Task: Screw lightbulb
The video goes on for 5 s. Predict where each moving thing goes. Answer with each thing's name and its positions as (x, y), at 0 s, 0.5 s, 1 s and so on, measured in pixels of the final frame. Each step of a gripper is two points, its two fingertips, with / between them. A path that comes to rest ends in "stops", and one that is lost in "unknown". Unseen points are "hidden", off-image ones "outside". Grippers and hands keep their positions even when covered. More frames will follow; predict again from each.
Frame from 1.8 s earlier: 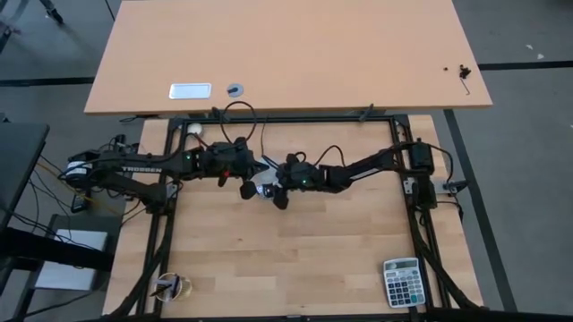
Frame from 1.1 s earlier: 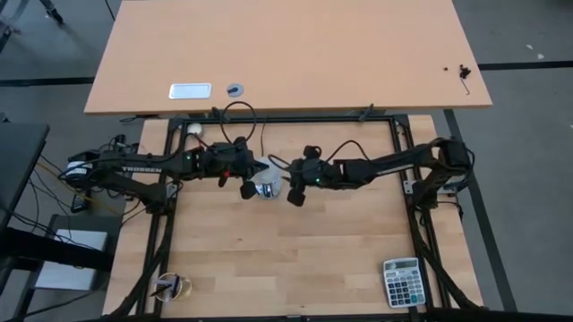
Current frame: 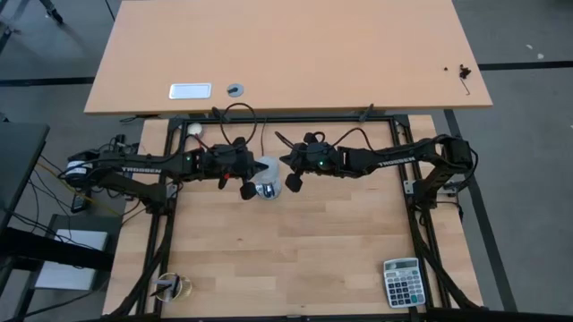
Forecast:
robot's right gripper: (280, 158)/(280, 158) (277, 166)/(278, 166) (279, 167)/(279, 167) (278, 162)/(279, 162) (274, 159)/(274, 158) (275, 160)/(275, 160) (275, 164)/(276, 164) (276, 168)/(276, 167) (274, 162)/(275, 162) (274, 167)/(274, 166) (275, 182)/(275, 182)

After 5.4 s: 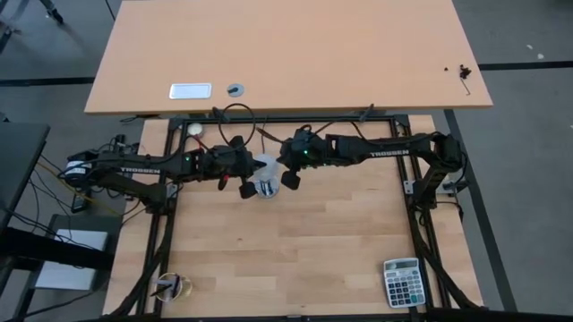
robot's right gripper: (276, 162)/(277, 161) (275, 167)/(275, 167) (275, 160)/(275, 159) (274, 162)/(274, 162) (276, 176)/(277, 176) (277, 159)/(277, 159) (276, 165)/(276, 164) (274, 176)/(274, 175) (276, 157)/(276, 156) (275, 162)/(275, 162) (273, 184)/(273, 183)

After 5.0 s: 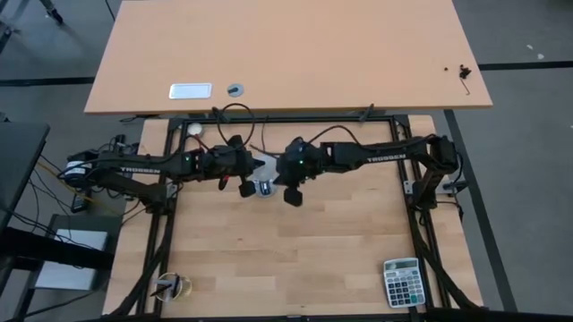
robot's right gripper: (273, 184)/(273, 183) (274, 158)/(275, 157) (273, 164)/(273, 164) (276, 185)/(276, 184) (274, 161)/(274, 160) (273, 162)/(274, 161) (273, 185)/(273, 184) (273, 163)/(273, 163) (272, 157)/(272, 157) (273, 167)/(273, 166) (271, 173)/(271, 173)

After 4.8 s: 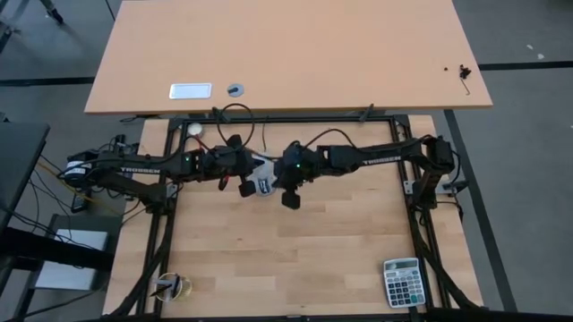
robot's right gripper: (272, 185)/(272, 185) (273, 156)/(273, 156) (271, 158)/(271, 158) (272, 154)/(272, 154) (272, 157)/(272, 157) (271, 156)/(271, 156) (272, 165)/(273, 164) (273, 160)/(273, 159) (272, 157)/(272, 157) (274, 172)/(274, 171) (271, 161)/(272, 160)

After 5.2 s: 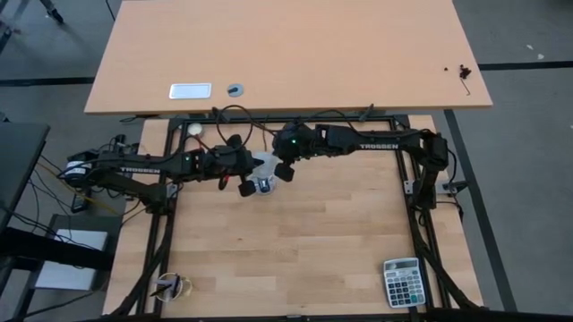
robot's right gripper: (272, 155)/(273, 155) (272, 160)/(273, 159) (275, 181)/(275, 180) (273, 156)/(273, 155) (273, 159)/(273, 158) (273, 177)/(274, 176) (273, 159)/(273, 158) (272, 157)/(272, 156) (272, 163)/(272, 163) (271, 184)/(271, 183) (271, 154)/(271, 153)

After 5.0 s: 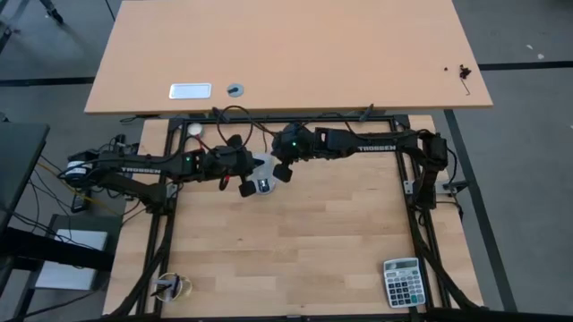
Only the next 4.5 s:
robot's left gripper: (262, 164)/(262, 164) (262, 165)/(262, 165) (261, 162)/(261, 162) (262, 163)/(262, 163) (262, 164)/(262, 164) (262, 163)/(262, 163) (256, 158)/(256, 158) (256, 154)/(256, 154) (249, 153)/(249, 153) (248, 155)/(248, 155)
robot's right gripper: (271, 154)/(271, 153) (271, 161)/(271, 160) (271, 184)/(271, 184) (270, 157)/(270, 157) (268, 160)/(268, 159) (267, 172)/(267, 172) (267, 161)/(267, 161) (267, 159)/(267, 159) (268, 155)/(268, 155) (263, 155)/(263, 154)

